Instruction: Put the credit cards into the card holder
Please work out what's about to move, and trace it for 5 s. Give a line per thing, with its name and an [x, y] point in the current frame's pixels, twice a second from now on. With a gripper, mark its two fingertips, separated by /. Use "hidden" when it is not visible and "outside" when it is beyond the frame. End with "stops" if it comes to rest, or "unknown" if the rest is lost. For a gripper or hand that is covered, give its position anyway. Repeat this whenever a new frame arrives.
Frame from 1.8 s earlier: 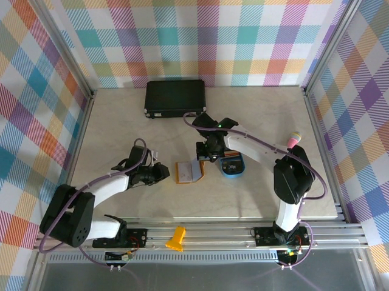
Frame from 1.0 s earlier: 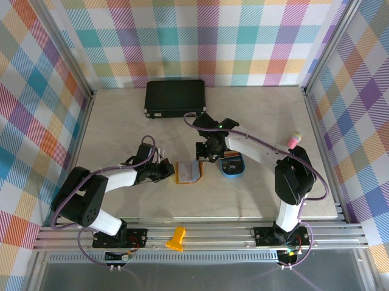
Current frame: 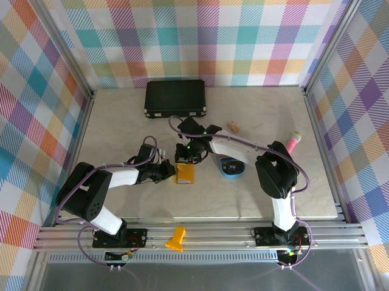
orange leather card holder: [185, 173] [185, 172] [185, 171] [185, 170] [185, 170] [185, 170] [185, 170] [185, 170] [191, 157] [206, 161] [206, 168]
robot's left gripper: [175, 172]/[175, 172] [175, 171]/[175, 171] [175, 172]/[175, 172] [175, 171]/[175, 171] [175, 172]/[175, 171] [175, 172]/[175, 171] [175, 173]/[175, 173] [175, 173]/[175, 173] [171, 170]/[171, 170] [159, 166]/[159, 166] [155, 174]/[155, 174]
robot's right gripper: [179, 162]/[179, 162] [173, 162]/[181, 163] [180, 144]/[190, 146] [197, 166]/[206, 167] [189, 170]/[197, 172] [187, 172]/[195, 174] [186, 171]/[193, 173] [185, 171]/[190, 173] [192, 162]/[192, 162] [209, 153]/[209, 153] [210, 164]/[210, 163]

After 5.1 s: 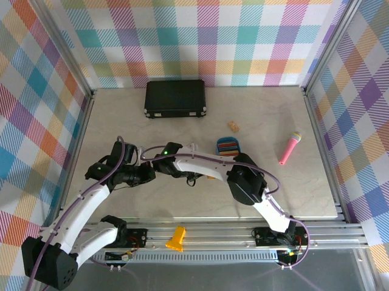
orange leather card holder: [205, 170] [199, 178] [194, 178] [193, 178] [193, 178] [192, 178] [191, 180] stops
robot's left gripper: [154, 175]/[154, 175] [148, 174]/[148, 174] [150, 174]/[152, 173] [178, 171]/[182, 170] [187, 168]/[191, 167] [192, 163]/[195, 163] [196, 163]/[199, 163] [194, 159]/[197, 159] [182, 179]/[186, 178] [187, 178]/[190, 177] [188, 178]/[191, 177]
robot's right gripper: [208, 166]/[209, 166] [190, 180]/[198, 175] [177, 168]/[189, 166] [209, 159]/[219, 158] [207, 167]/[214, 166] [206, 170]/[209, 170] [207, 173]/[208, 173] [208, 175]/[209, 175] [206, 180]/[207, 180] [207, 179]/[207, 179] [205, 176]/[206, 176]

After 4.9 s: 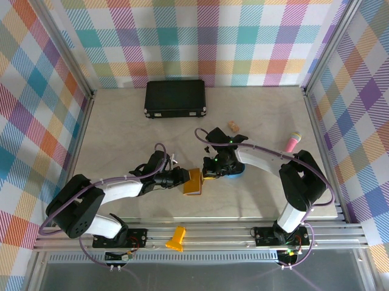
robot's left gripper: [188, 178]/[191, 177] [189, 179]/[191, 179] [189, 179]/[191, 178] [189, 179]/[191, 179] [189, 179]/[191, 179] [189, 179]/[191, 179] [188, 179]/[191, 179] [188, 179]/[191, 179] [188, 180]/[190, 179] [185, 172]/[188, 172] [148, 144]/[168, 143]
robot's right gripper: [206, 177]/[206, 177] [204, 175]/[204, 175] [198, 177]/[198, 177] [197, 179]/[197, 179] [196, 180]/[197, 180] [195, 179]/[196, 179] [195, 180]/[195, 180] [194, 180]/[195, 180] [194, 180]/[194, 180] [205, 145]/[215, 146] [240, 134]/[258, 134]

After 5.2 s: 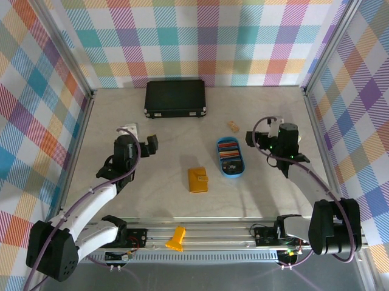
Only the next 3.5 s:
robot's left gripper: [128, 138]/[151, 136] [116, 156]/[138, 154] [124, 149]/[145, 149] [121, 143]/[142, 141] stops
robot's right gripper: [250, 134]/[269, 133] [252, 143]/[272, 140] [253, 142]/[273, 139] stops

